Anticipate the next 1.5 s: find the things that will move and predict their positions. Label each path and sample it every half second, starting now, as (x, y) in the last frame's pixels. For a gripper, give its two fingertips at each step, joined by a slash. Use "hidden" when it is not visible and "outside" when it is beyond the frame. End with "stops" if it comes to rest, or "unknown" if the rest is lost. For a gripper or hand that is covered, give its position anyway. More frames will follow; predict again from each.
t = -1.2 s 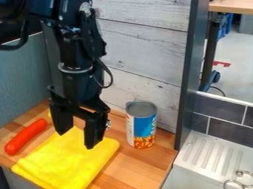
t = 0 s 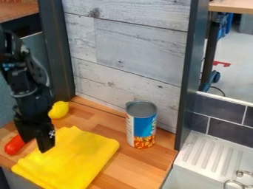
yellow cloth: (68, 159) (69, 160) (80, 164) (106, 172)
black robot gripper: (28, 141)/(45, 151) (39, 150)/(56, 161) (56, 159)/(72, 172) (79, 167)/(96, 182)

